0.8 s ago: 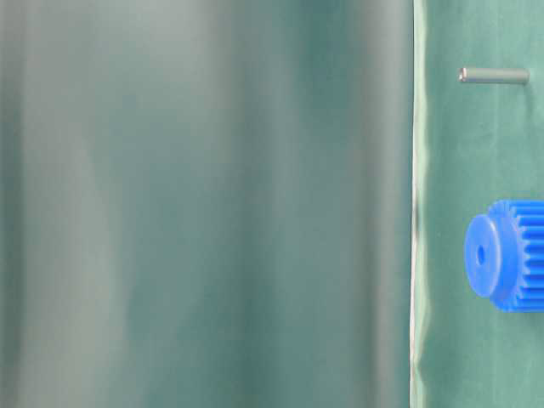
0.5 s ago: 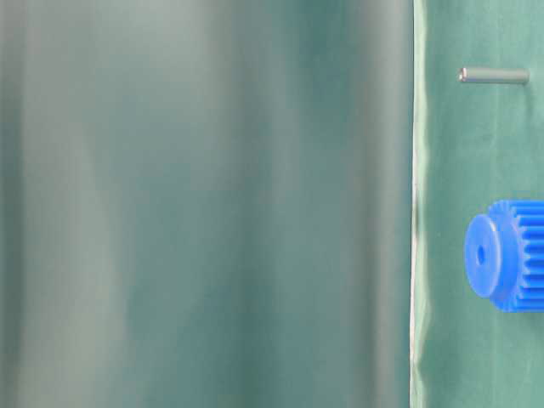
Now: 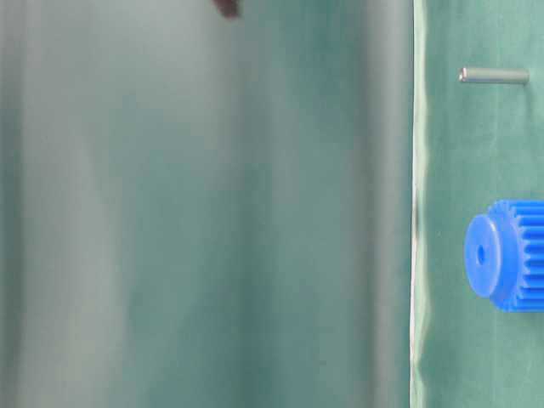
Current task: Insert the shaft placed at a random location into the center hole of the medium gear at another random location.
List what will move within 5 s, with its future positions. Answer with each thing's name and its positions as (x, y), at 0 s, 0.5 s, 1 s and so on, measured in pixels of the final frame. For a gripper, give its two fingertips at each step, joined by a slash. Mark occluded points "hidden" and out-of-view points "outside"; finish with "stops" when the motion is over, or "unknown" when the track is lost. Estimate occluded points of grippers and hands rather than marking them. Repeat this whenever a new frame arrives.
silver metal shaft: (494, 76) (494, 76) (494, 76) (494, 76) (492, 76) (447, 77) (400, 79) (395, 84) (401, 140) (407, 197) (413, 254)
black robot gripper: (234, 16)/(228, 14) (377, 64)/(360, 65) (451, 77)/(425, 75) (473, 83)/(456, 80) (468, 84)/(459, 82) (422, 84)/(416, 82) (374, 85)/(371, 83) (370, 90)/(366, 87) (375, 147)/(372, 144) (381, 205)/(378, 200) (386, 263)/(383, 257)

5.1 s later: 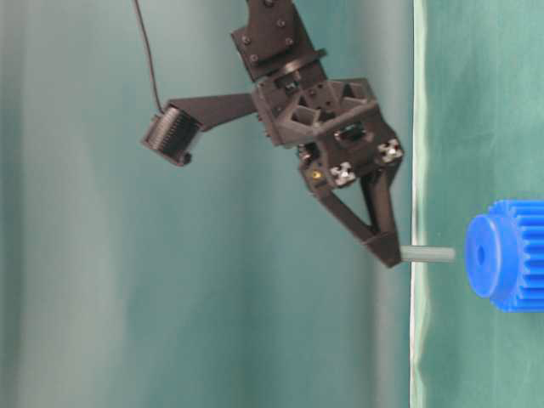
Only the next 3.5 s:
silver metal shaft: (420, 253) (436, 253) (437, 255) (414, 262) (443, 261) (424, 263) (443, 260) (466, 255)
black robot gripper: (392, 263)/(389, 258) (409, 266)/(405, 259) (410, 268)/(406, 261) (387, 272)/(384, 266) (416, 274)/(412, 267) (397, 275)/(393, 268) (416, 271)/(412, 265) (439, 267)/(434, 260)

